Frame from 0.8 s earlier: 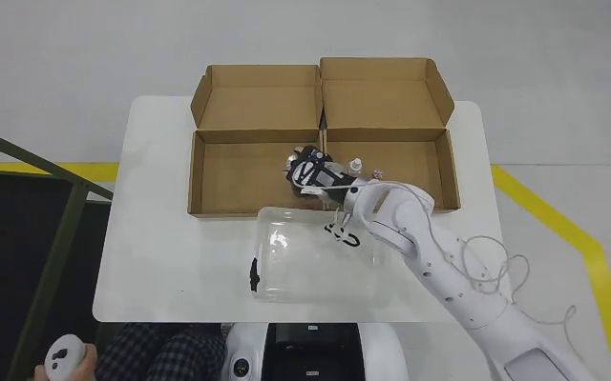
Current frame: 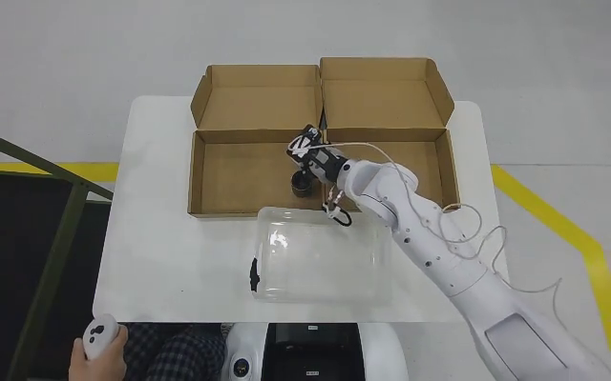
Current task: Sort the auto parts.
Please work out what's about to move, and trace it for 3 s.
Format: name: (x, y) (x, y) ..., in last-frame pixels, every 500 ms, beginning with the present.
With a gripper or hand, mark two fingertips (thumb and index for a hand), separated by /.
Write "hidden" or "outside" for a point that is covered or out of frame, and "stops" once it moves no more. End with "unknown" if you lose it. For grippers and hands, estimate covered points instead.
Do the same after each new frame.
white handheld controller: (99, 338) (76, 351) (54, 365) (35, 375) hidden hidden hidden
human hand: (123, 327)/(78, 339) (100, 341)/(57, 354) (77, 355)/(36, 368) (59, 366)/(19, 379) outside outside outside
robot's right gripper: (293, 156)/(302, 144) (291, 162)/(304, 145) (281, 161)/(297, 139) (268, 193)/(283, 162) (292, 237)/(305, 201) (349, 216)/(372, 182) (409, 227)/(462, 183)

